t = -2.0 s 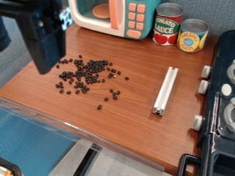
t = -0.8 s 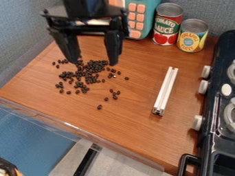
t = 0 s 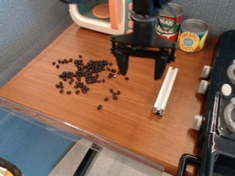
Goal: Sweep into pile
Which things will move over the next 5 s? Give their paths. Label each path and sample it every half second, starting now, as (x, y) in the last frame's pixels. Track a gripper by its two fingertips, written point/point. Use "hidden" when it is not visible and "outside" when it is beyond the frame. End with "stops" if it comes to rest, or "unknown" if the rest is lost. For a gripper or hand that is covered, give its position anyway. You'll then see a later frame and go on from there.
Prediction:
silver aluminum bar: (166, 91) (166, 91) (166, 91) (166, 91) (167, 91) (170, 92) (170, 92) (165, 91) (147, 85) (132, 81) (113, 79)
black robot gripper: (123, 75)/(158, 79) (140, 79)/(172, 82) (153, 80)/(185, 83) (158, 85)/(188, 89) (160, 89)/(185, 93) (163, 92)/(178, 94) (163, 92)/(178, 94) (159, 91)/(173, 93) (141, 85)/(156, 87) (127, 81)/(140, 83) (108, 79)/(121, 82)

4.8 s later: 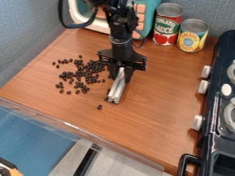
silver aluminum bar: (120, 80) (104, 78) (92, 75) (87, 73) (78, 71) (67, 71) (67, 72) (78, 71) (97, 81) (110, 101) (111, 103)
black beans: (86, 75) (81, 74) (77, 73) (74, 73) (67, 71) (60, 70) stops
black robot gripper: (114, 80)/(127, 83) (98, 77)/(111, 80) (86, 75)/(99, 77) (81, 73)/(94, 75) (72, 71)/(84, 73) (61, 70)/(73, 72) (61, 71)/(74, 73) (73, 68)/(86, 71) (91, 78)/(105, 82) (104, 98)/(118, 103) (105, 99)/(119, 104)

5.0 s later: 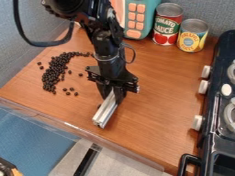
silver aluminum bar: (111, 103) (107, 101) (104, 95) (97, 92) (87, 92) (78, 88) (69, 83) (68, 82) (64, 79) (71, 77) (82, 75)
black robot gripper: (105, 99)/(119, 104) (101, 98)/(115, 103) (98, 94)/(112, 98) (92, 90)/(105, 94) (82, 89)/(94, 94) (73, 84)/(85, 89) (64, 80)/(76, 85) (63, 79)/(75, 84) (59, 76)/(70, 80) (66, 73)/(78, 78) (77, 72)/(89, 76)

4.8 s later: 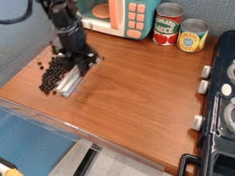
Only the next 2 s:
silver aluminum bar: (76, 75) (92, 75) (109, 74) (117, 72) (119, 69)
black robot gripper: (70, 71)/(83, 76) (87, 73)/(99, 76) (103, 75)/(116, 76) (111, 73)/(124, 73) (113, 71)/(126, 71)

